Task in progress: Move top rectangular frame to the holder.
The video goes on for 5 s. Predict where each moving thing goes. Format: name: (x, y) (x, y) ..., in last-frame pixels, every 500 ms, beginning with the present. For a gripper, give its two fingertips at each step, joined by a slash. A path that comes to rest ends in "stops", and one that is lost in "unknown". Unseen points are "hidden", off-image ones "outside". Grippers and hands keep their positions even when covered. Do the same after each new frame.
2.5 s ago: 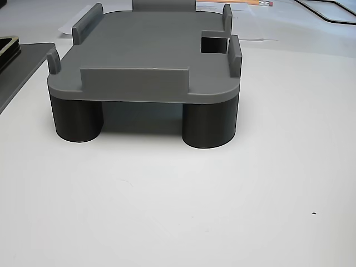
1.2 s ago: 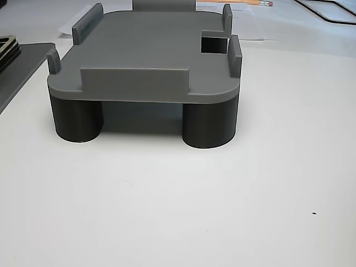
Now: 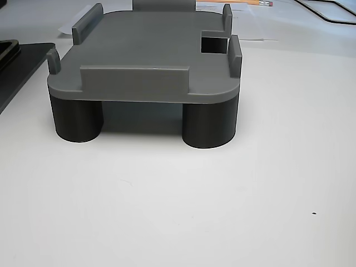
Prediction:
black and beige rectangular frame: hidden hidden (161, 3) (160, 8) (159, 15) (157, 23) (155, 30) (153, 37) (151, 42) stops
black robot gripper: outside outside (77, 27)/(89, 24) (75, 33)/(87, 30) (73, 39)/(86, 36) (70, 43)/(86, 39) (66, 36)/(94, 30) (63, 28)/(103, 20) (60, 22)/(110, 12) outside outside

